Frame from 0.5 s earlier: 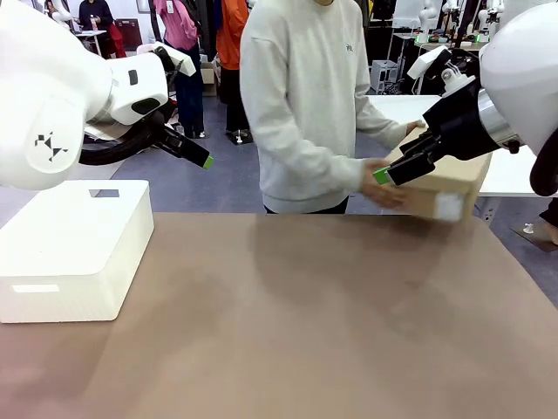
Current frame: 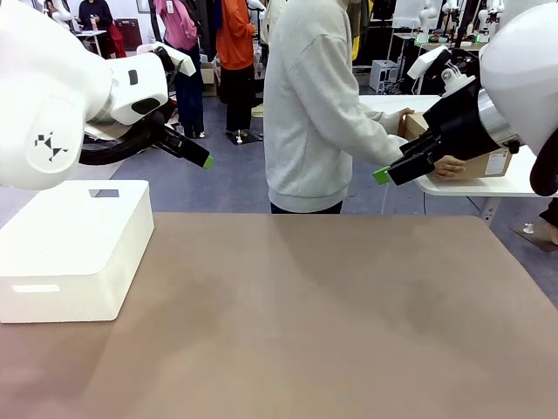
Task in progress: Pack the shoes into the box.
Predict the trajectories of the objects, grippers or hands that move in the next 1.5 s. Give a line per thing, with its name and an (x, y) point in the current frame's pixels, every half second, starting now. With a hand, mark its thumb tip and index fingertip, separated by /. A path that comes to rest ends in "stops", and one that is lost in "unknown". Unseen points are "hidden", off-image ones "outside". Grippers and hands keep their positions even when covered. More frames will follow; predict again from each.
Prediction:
hand on the right: (413, 111)/(416, 117) (407, 105)/(409, 121) outside (357, 194)/(356, 198)

